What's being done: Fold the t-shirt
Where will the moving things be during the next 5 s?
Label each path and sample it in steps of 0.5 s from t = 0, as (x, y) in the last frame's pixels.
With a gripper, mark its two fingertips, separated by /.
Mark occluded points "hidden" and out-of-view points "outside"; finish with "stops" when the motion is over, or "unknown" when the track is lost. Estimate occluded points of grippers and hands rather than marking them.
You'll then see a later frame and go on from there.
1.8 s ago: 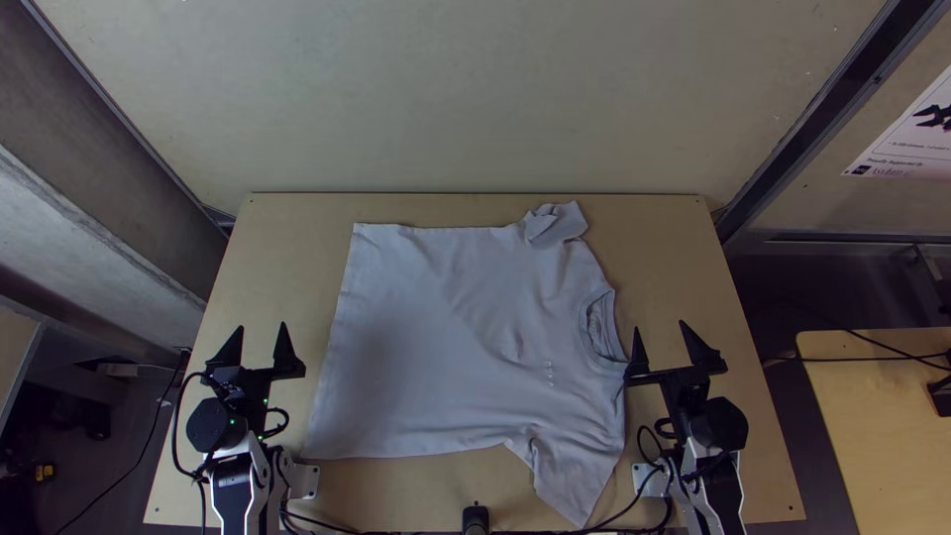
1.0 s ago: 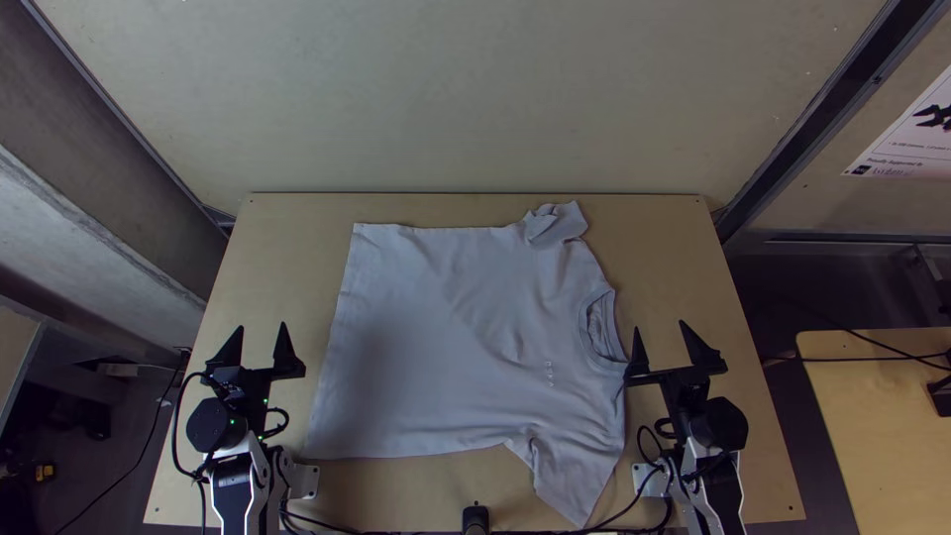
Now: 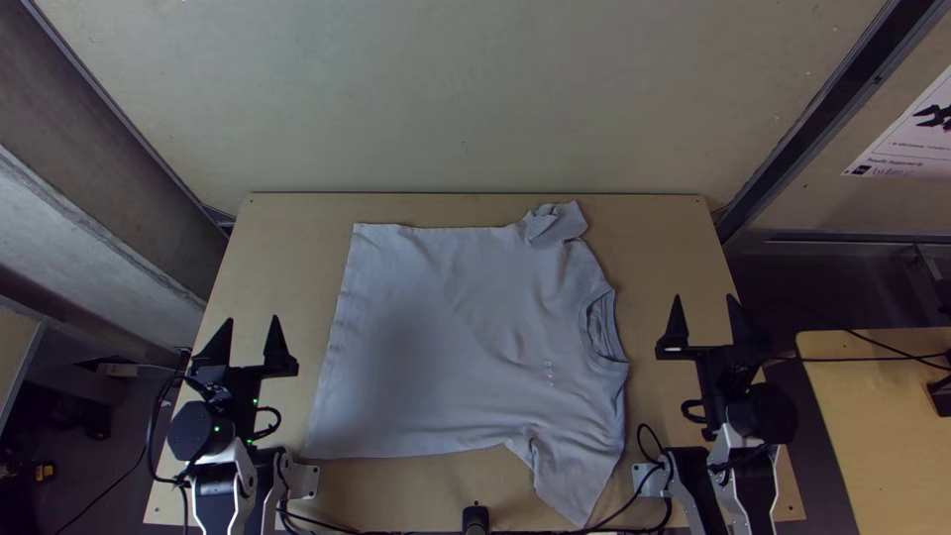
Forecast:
robot's left gripper: (232, 318)/(282, 314) (219, 243)/(272, 240) (266, 210)/(311, 205) (302, 213)/(341, 207) (327, 215)/(362, 211) (337, 225)/(372, 223) (339, 227)/(373, 226) (319, 217)/(355, 214) (324, 220)/(360, 218) (325, 217)/(361, 215) (326, 205)/(363, 202)
robot's right gripper: (673, 293)/(727, 292) (694, 215)/(755, 214) (676, 179)/(729, 180) (639, 194)/(684, 197) (636, 195)/(679, 201) (636, 201)/(677, 209) (624, 213)/(662, 220) (587, 218)/(622, 225) (558, 222)/(590, 227) (542, 219)/(574, 223) (559, 194)/(592, 201)

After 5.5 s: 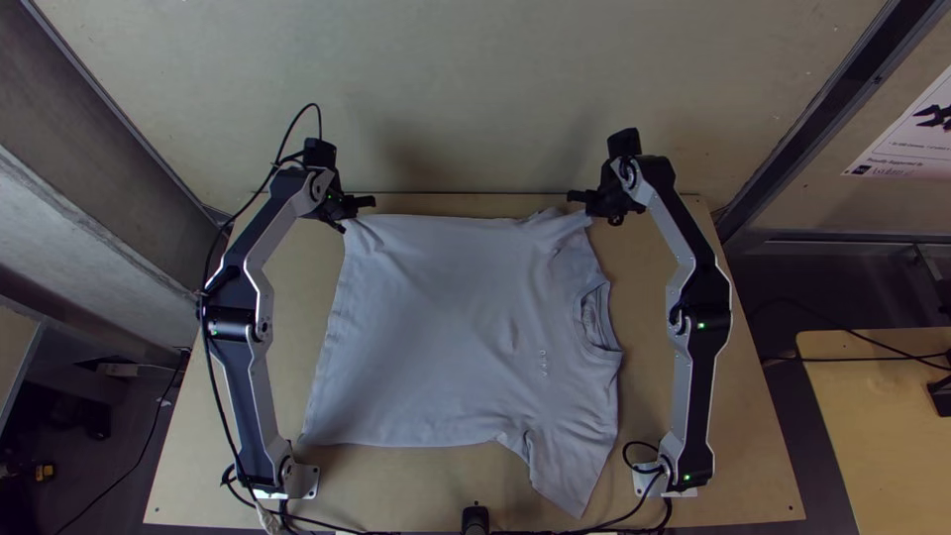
grey t-shirt: (474, 339) (474, 346) (474, 356) (474, 366) stops
robot's left gripper: (325, 215)/(361, 210) (316, 227)/(354, 222) (312, 257)/(350, 253) (311, 278)/(349, 275) (308, 294)/(346, 292) (294, 281)/(335, 284) (274, 353)/(316, 367) (270, 397)/(306, 422) (283, 412)/(312, 441) (287, 419)/(313, 451) (294, 423)/(322, 453)
robot's right gripper: (571, 210)/(606, 216) (578, 231)/(615, 235) (580, 272)/(619, 273) (581, 302)/(620, 302) (580, 319)/(619, 318) (596, 307)/(638, 306) (609, 339)/(654, 338) (607, 354)/(651, 355) (607, 368)/(652, 370) (606, 382)/(649, 383) (597, 436)/(641, 433)

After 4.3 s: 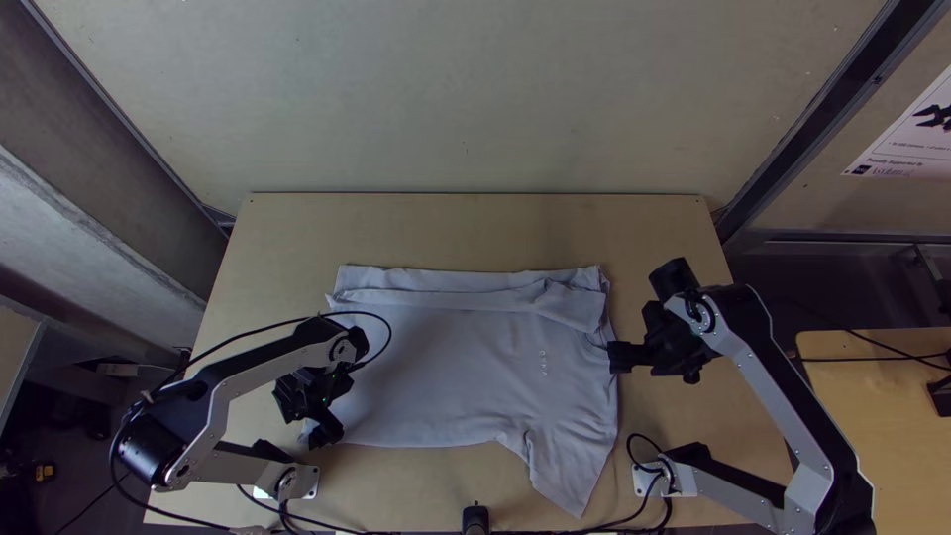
grey t-shirt: (474, 367) (474, 367) (474, 367) (474, 367) (474, 367) (475, 366) (475, 365) (476, 359) (476, 346) (474, 329) (471, 312)
robot's left gripper: (282, 419)/(310, 450) (294, 423)/(322, 453) (295, 419)/(325, 447) (296, 417)/(326, 444) (292, 417)/(323, 443) (290, 418)/(321, 443) (287, 417)/(319, 441) (293, 391)/(326, 414) (290, 371)/(325, 389) (294, 321)/(331, 336) (300, 288)/(336, 301)
robot's right gripper: (607, 371)/(651, 372) (602, 419)/(645, 416) (592, 460)/(636, 453) (589, 464)/(633, 453) (579, 461)/(622, 448) (571, 463)/(613, 453) (575, 466)/(615, 454) (568, 426)/(607, 419) (583, 384)/(623, 380) (592, 334)/(632, 333) (585, 298)/(623, 298)

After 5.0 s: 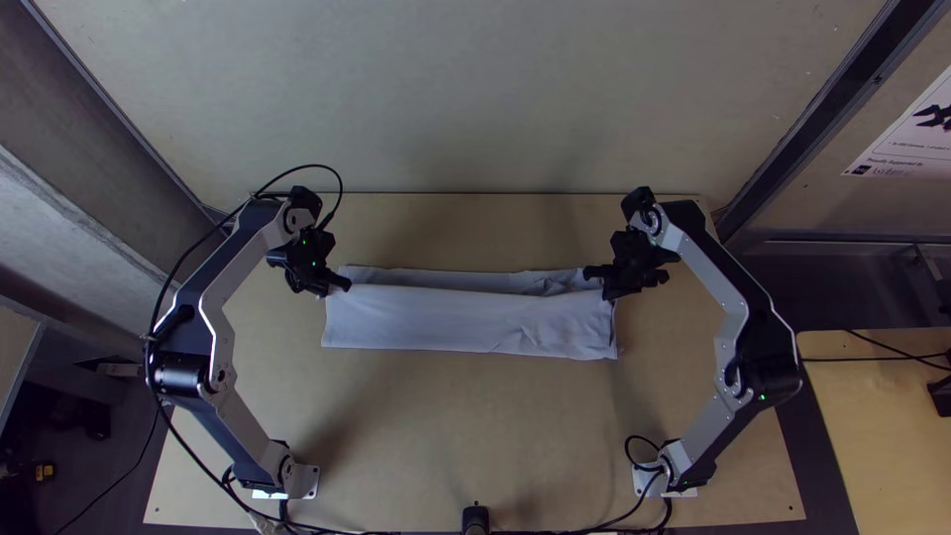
grey t-shirt: (471, 312) (470, 311) (470, 309) (470, 309) (470, 309) (472, 309) (479, 309) (449, 306) (401, 299) (358, 292) (380, 295)
robot's left gripper: (300, 288)/(336, 301) (307, 279)/(343, 290) (303, 270)/(335, 265) (293, 284)/(313, 269) (305, 306)/(324, 293) (345, 302)/(366, 294) (373, 298)/(400, 296) (353, 301)/(383, 296) (262, 288)/(297, 281) (238, 267)/(278, 266) (307, 255)/(348, 261)
robot's right gripper: (585, 298)/(623, 298) (583, 280)/(618, 281) (601, 237)/(638, 244) (635, 199)/(674, 212) (640, 190)/(679, 205) (642, 192)/(683, 207) (631, 213)/(671, 228) (621, 230)/(660, 244) (619, 240)/(658, 253) (616, 241)/(655, 255) (618, 247)/(657, 261)

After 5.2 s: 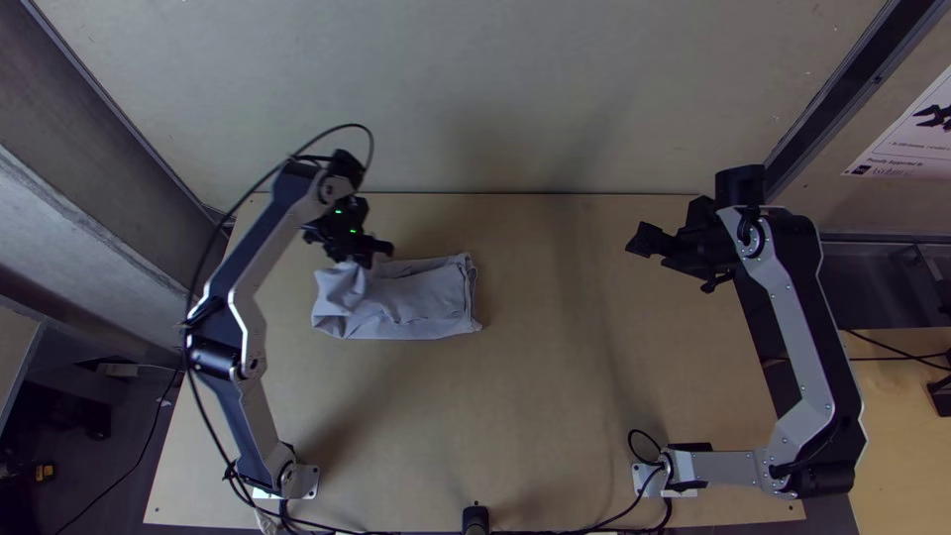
grey t-shirt: (395, 297) (412, 297) (428, 302) stops
robot's left gripper: (340, 263)/(380, 270) (406, 277)/(443, 288) (472, 295)/(509, 297) (454, 263)/(490, 264) (345, 194)/(385, 192) (207, 140)/(259, 133) (148, 169)/(210, 165) (161, 256)/(222, 249) (209, 302)/(262, 297) (240, 323)/(286, 320) (240, 327)/(286, 322)
robot's right gripper: (622, 246)/(661, 261) (623, 254)/(661, 269) (620, 267)/(657, 283) (629, 253)/(669, 266) (649, 177)/(699, 181) (693, 118)/(754, 123) (747, 152)/(824, 150) (737, 266)/(810, 269) (678, 304)/(735, 306) (643, 323)/(691, 322) (644, 322)/(693, 321)

